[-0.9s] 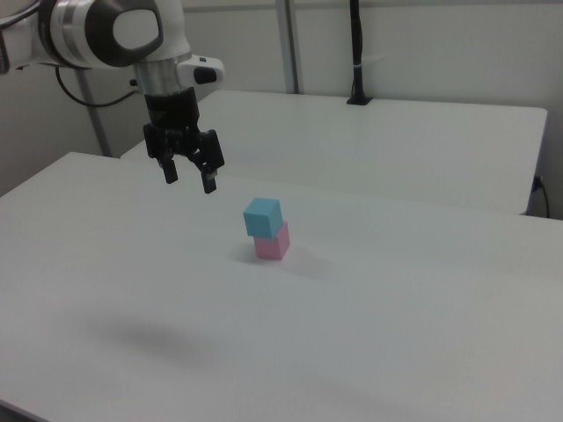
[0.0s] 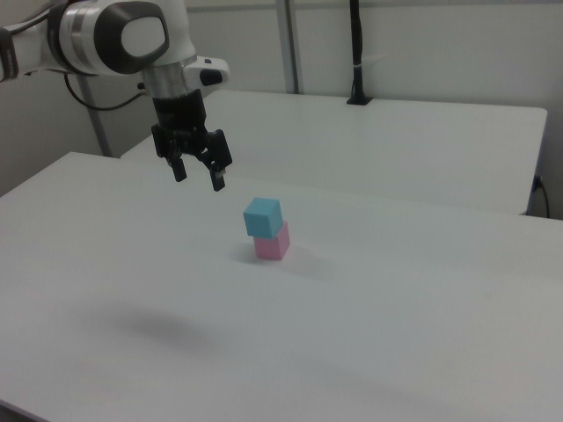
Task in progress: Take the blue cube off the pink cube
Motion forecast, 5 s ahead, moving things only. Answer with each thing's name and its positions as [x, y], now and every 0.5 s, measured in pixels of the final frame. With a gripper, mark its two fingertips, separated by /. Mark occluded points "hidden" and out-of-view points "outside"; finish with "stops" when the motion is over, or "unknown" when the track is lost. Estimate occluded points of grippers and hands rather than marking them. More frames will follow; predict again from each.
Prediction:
blue cube: [263, 218] [263, 218] [263, 218] [263, 218] [261, 211] [256, 194] [210, 193] [179, 218] [154, 238] stops
gripper: [219, 189]/[185, 180] [232, 179]/[198, 172] [259, 180]/[226, 172] [274, 209]/[241, 203] [278, 214]/[249, 209] [271, 189]/[250, 187] [225, 188]/[204, 184] [179, 211]/[162, 205] [168, 234]/[152, 228] [173, 232]/[148, 222] [185, 189]/[158, 179]

